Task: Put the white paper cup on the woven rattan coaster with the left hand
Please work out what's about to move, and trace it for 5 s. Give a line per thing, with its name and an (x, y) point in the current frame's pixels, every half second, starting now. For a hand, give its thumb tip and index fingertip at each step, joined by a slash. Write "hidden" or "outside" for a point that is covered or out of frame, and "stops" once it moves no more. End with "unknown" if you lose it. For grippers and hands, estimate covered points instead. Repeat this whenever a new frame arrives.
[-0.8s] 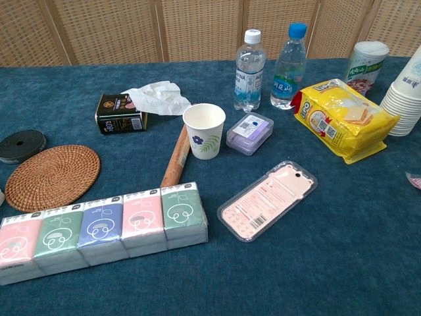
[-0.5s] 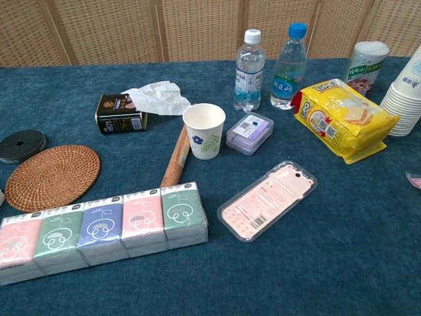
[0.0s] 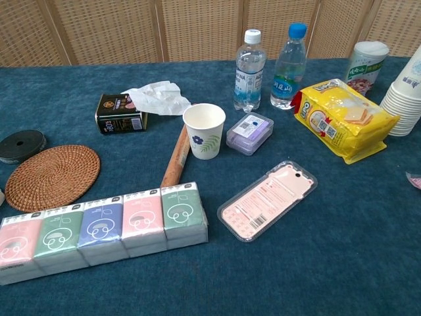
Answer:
white paper cup with flower print: (205, 131) (205, 131) (205, 131) (205, 131) (206, 132) (204, 131) (157, 98) (62, 121) (25, 147) (35, 154) (37, 155)
left robot hand: outside (135, 138)/(172, 88) (164, 141)/(199, 94) (203, 143)/(235, 100) (207, 139)/(231, 108) (211, 134)/(226, 112) (165, 97)/(184, 77) (67, 125)/(100, 100) (28, 154)/(64, 125) (38, 165)/(75, 131) (20, 119)/(45, 84)

